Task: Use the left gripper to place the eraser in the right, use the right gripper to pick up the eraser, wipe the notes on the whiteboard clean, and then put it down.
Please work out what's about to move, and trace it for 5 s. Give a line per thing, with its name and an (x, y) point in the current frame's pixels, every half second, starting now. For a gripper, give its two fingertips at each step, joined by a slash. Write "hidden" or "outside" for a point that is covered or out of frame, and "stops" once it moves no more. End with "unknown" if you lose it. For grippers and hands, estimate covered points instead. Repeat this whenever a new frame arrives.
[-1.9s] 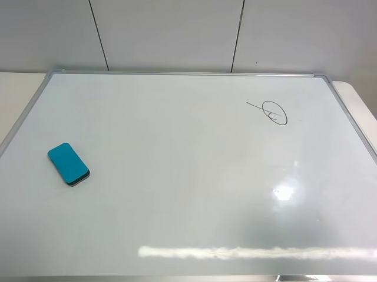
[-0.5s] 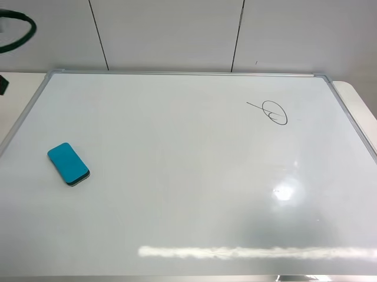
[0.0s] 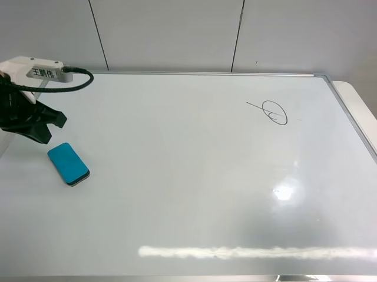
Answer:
teal whiteboard eraser: (68, 164) (68, 164) (70, 163) (101, 160) (164, 159) (213, 155) (229, 155) (239, 156) (243, 156) stops
left gripper: (45, 143)/(58, 128) (52, 156)/(68, 145) (59, 162)/(76, 153) (91, 160)/(109, 153) (154, 158)/(173, 152) (202, 155)/(221, 149) (213, 142)/(239, 143) (216, 126)/(251, 136) (212, 110)/(254, 131) (207, 100)/(250, 127) outside

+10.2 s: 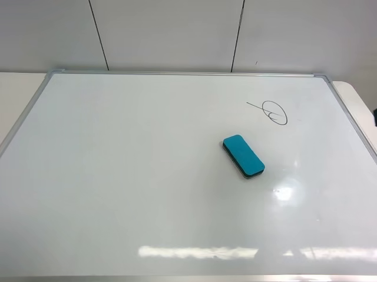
right gripper: outside (309, 137)/(344, 126) (258, 151)/(303, 138) (231, 153)/(272, 143) (220, 154)/(259, 140) (218, 161)/(256, 147) (218, 163)/(255, 149) (219, 165)/(254, 152) (222, 164)/(253, 153) (228, 162)/(250, 153) (233, 154)/(255, 147)

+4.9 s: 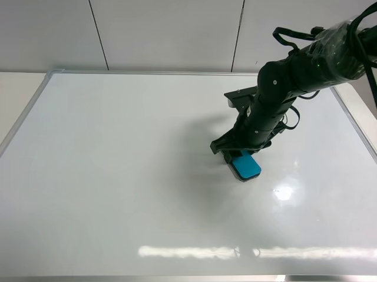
teal whiteboard eraser: (240, 160) (261, 128) (249, 107) (251, 109) (276, 108) (274, 109) (273, 114) (290, 121) (303, 123) (273, 121) (290, 119)
right gripper: (228, 163)/(250, 154) (247, 128)/(272, 123) (237, 108)/(259, 105) (240, 110)/(261, 107) (266, 109)/(287, 107) (264, 111)/(285, 107) (263, 116)/(283, 112) (279, 123)/(301, 120) (292, 124)/(314, 123) (262, 122)/(284, 119) (279, 119)/(301, 118)

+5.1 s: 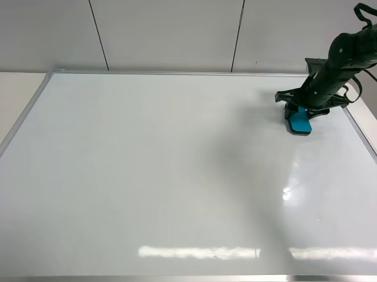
teal whiteboard eraser: (297, 119) (282, 116) (273, 113) (290, 115) (276, 116) (281, 121) (322, 172) (330, 170) (327, 174) stops
right gripper: (286, 118)/(309, 118) (271, 116)/(293, 114) (262, 114)/(283, 112) (279, 116)/(301, 114) (265, 116)/(287, 113) (268, 121)/(294, 118) (307, 170)/(335, 168) (314, 168)/(342, 167) (310, 171)/(343, 168) (303, 159)/(352, 159) (303, 143)/(354, 149)

